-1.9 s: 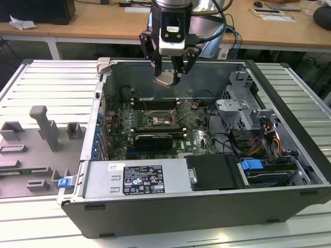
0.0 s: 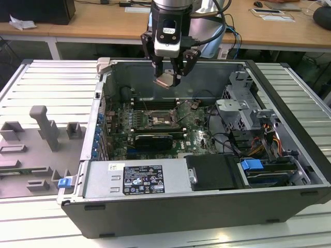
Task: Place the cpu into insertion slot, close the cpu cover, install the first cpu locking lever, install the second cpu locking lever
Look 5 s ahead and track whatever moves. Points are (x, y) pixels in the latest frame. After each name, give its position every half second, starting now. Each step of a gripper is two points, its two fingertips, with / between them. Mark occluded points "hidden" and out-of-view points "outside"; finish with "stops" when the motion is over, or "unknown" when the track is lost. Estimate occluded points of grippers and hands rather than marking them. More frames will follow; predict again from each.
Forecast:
gripper: (175, 86)/(160, 79) (175, 87)/(160, 79) (175, 87)/(161, 79) (175, 87)/(161, 79) (175, 87)/(161, 79) (175, 87)/(161, 80) (175, 88)/(161, 80) (175, 88)/(161, 80) (175, 90)/(162, 81) (174, 92)/(163, 83) (174, 93)/(164, 84)

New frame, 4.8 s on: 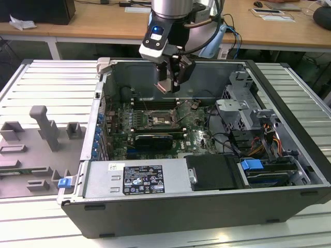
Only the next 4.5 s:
silver cpu chip: (167, 85) (167, 86) (167, 87) (167, 88) (167, 88) (167, 89) (168, 89) (168, 91) (168, 94) (168, 96)
gripper: (174, 93)/(164, 83) (174, 94)/(164, 84) (173, 95)/(165, 85) (173, 96)/(165, 85) (173, 96)/(166, 85) (172, 97)/(166, 86) (172, 98)/(167, 87) (171, 100)/(168, 89) (170, 102)/(168, 91) (170, 106)/(167, 95)

